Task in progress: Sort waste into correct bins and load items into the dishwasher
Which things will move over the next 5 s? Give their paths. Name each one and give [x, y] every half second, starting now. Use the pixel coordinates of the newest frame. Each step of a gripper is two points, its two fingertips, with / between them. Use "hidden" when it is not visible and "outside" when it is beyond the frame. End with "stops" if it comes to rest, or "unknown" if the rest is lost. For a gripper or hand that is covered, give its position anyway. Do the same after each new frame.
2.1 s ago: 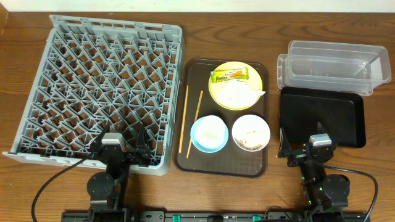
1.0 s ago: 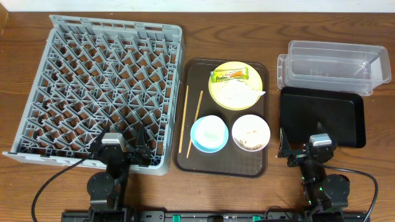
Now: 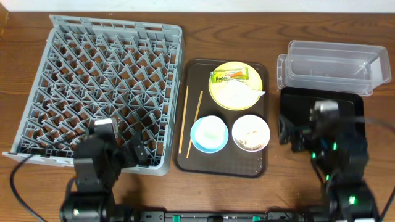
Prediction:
crumpled white napkin: [238, 94] [238, 94] [241, 84] [244, 75] [322, 41] [335, 73] stops
green and orange snack wrapper: [230, 75] [230, 75] [230, 75] [230, 75] [230, 75] [230, 75] [230, 75] [231, 77] [236, 84] [273, 58] [317, 73]
robot's right gripper: [279, 113]/[311, 109] [249, 86]/[270, 78] [228, 98]/[244, 95] [245, 83]/[245, 83] [321, 43]/[339, 49] [243, 62]/[265, 50] [227, 86]/[238, 66] [224, 89]/[234, 71] [231, 85]/[231, 85] [303, 46]/[303, 46] [330, 45]/[340, 58]

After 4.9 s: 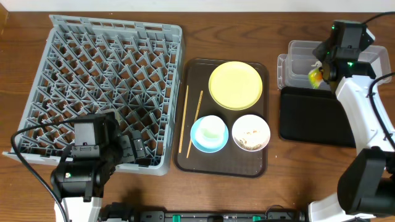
green and orange snack wrapper: [317, 74] [320, 67] stops
pale pink bowl: [251, 133] [251, 133] [251, 133] [251, 133] hidden hidden [297, 110] [298, 109] [304, 107] [333, 105] [323, 104]
rice and food scraps: [251, 135] [251, 135] [251, 135] [251, 135] hidden hidden [301, 117] [303, 118] [309, 120] [318, 120] [325, 123]
robot's right gripper: [331, 48]/[338, 56] [300, 56]/[316, 63] [249, 126]/[265, 120] [230, 143]/[240, 136] [234, 146]/[237, 145] [236, 139]/[236, 139] [280, 101]/[280, 101] [284, 101]/[284, 101] [305, 97]/[305, 97] [340, 97]/[340, 97] [330, 94]/[330, 94]

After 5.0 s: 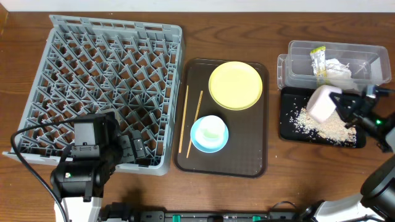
pale pink bowl: [323, 104] [314, 102] [305, 89] [295, 76] [245, 67] [241, 76] [241, 79] [233, 81] stops
white cup: [211, 129] [211, 129] [211, 129] [211, 129] [211, 129] [211, 129] [211, 129] [211, 129] [213, 127] [220, 117] [218, 112]
robot's left gripper: [113, 146]/[144, 139] [113, 147]/[145, 140] [113, 148]/[145, 140] [113, 148]/[145, 140] [113, 148]/[144, 140] [113, 148]/[144, 140] [113, 148]/[144, 140] [113, 148]/[144, 141] [113, 148]/[145, 141] [113, 148]/[145, 141] [154, 122]/[176, 121]
robot's right gripper: [330, 94]/[330, 94] [322, 94]/[322, 94] [329, 93]/[329, 93] [293, 71]/[293, 71] [233, 66]/[233, 66] [229, 84]/[229, 84] [223, 92]/[229, 87] [221, 93]/[234, 86] [217, 125]/[226, 121] [222, 125]/[222, 125] [227, 107]/[227, 107]

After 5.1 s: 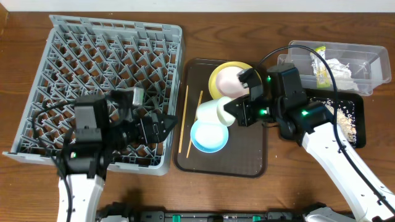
white cup: [216, 112] [204, 120] [203, 119] [203, 117] [202, 115] [202, 113] [202, 113] [202, 113] [203, 109] [205, 100] [205, 96]
robot's left gripper: [161, 120]/[180, 119] [188, 115]/[190, 118] [202, 125]/[202, 132] [204, 121]/[203, 128] [210, 125]/[209, 130] [211, 119]/[211, 123] [211, 118]/[211, 122] [212, 119]/[213, 122] [212, 115]/[214, 119] [210, 105]/[215, 111] [208, 102]/[214, 108]
robot's right gripper: [223, 108]/[223, 108] [210, 113]/[210, 113] [208, 111]/[208, 111] [208, 110]/[208, 110] [207, 107]/[207, 107] [205, 106]/[205, 106] [206, 107]/[206, 107] [207, 110]/[207, 110] [207, 110]/[208, 110] [209, 108]/[210, 107] [212, 105]/[212, 105]

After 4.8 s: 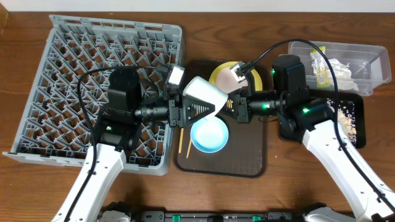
white cup: [205, 97] [204, 95] [202, 98] [201, 96] [200, 94] [200, 93] [200, 93] [200, 92] [192, 87] [144, 99] [114, 119]
robot's left gripper: [209, 102]/[215, 108] [208, 101]/[214, 106] [208, 100]/[214, 106] [206, 98]/[214, 104] [205, 95]/[213, 100] [205, 95]/[213, 101] [205, 95]/[213, 101] [205, 95]/[213, 101] [199, 89]/[210, 95] [149, 102]/[168, 99] [101, 132]/[123, 122]
robot's right gripper: [212, 105]/[212, 105] [211, 104]/[212, 103] [210, 96]/[211, 95] [209, 99]/[213, 94] [212, 95]/[214, 90] [212, 94]/[215, 89] [213, 91]/[215, 86] [213, 91]/[216, 86] [222, 93]/[226, 90] [236, 106]/[242, 104] [253, 114]/[261, 111]

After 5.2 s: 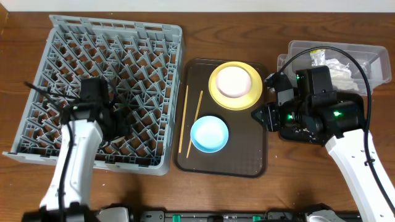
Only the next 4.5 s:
light blue bowl: [209, 134] [209, 134] [209, 134] [209, 134] [204, 129] [177, 99] [151, 80] [131, 79] [121, 84] [119, 89]
robot's left gripper: [107, 137]/[128, 128] [103, 143]/[132, 132] [109, 124]/[139, 113] [209, 121]/[236, 134] [227, 143]/[230, 145] [227, 119]/[228, 119] [160, 73]/[160, 73] [135, 73]/[135, 72] [111, 78]/[108, 70] [92, 72]/[99, 60]
robot's right gripper: [253, 114]/[262, 111] [252, 115]/[263, 112] [251, 116]/[273, 111] [277, 113]/[310, 116] [278, 114]/[310, 116] [278, 114]/[310, 116] [278, 114]/[310, 116] [278, 115]/[310, 117] stops

